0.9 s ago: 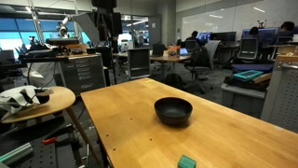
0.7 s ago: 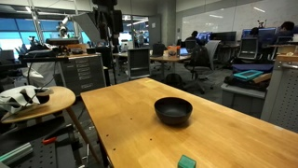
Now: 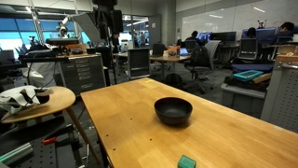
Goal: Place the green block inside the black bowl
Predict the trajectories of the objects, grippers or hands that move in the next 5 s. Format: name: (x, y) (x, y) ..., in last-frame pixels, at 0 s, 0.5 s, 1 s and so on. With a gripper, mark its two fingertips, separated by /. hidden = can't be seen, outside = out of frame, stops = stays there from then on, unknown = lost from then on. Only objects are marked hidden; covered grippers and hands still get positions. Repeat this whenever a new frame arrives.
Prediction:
gripper: (116, 45)/(104, 40) (115, 49)/(103, 44) (121, 59)/(109, 55) (136, 77)/(121, 72) (151, 98)/(134, 90) (160, 118)/(139, 108) (169, 140)/(145, 128) (182, 155)/(156, 142) (198, 166)/(169, 153) outside/(176, 160) outside/(182, 165)

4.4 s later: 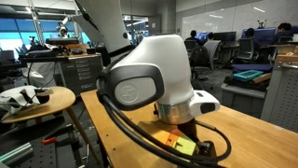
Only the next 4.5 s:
green block: hidden hidden hidden (191, 146) (184, 123) (178, 100) (172, 102) (168, 113) (168, 116) (168, 116)
gripper: outside/(174, 158) outside/(182, 165) outside/(183, 163) (201, 148)/(186, 143) (193, 120)/(181, 117) (185, 101)/(174, 99) (178, 103)/(168, 101) (175, 112)/(163, 109) (185, 109)/(168, 104) (191, 99)/(172, 94)

